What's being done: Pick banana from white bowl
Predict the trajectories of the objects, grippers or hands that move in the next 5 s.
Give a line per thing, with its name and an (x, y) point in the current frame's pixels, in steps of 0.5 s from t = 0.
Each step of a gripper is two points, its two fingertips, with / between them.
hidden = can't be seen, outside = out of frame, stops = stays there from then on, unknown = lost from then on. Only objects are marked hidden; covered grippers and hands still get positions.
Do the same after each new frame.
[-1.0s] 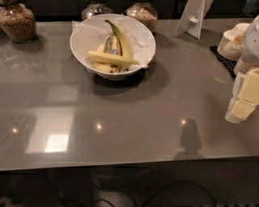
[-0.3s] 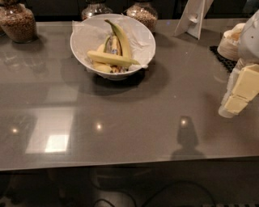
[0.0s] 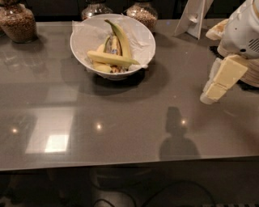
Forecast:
robot gripper: (205, 99)/(208, 35) (177, 80)/(185, 20) (167, 74)/(176, 15) (157, 69)/(163, 8) (143, 61)/(145, 15) (130, 56)/(130, 25) (126, 62)/(125, 33) (122, 66)/(122, 41) (121, 68)/(121, 46) (122, 69)/(122, 50) (124, 69)/(125, 56)

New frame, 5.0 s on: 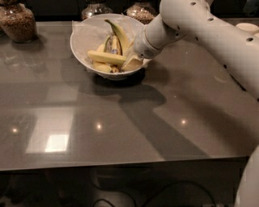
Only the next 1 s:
yellow banana: (113, 59) (114, 57) (115, 53)
robot gripper: (124, 69)/(125, 56) (124, 66)/(126, 54) (124, 61)/(126, 49)

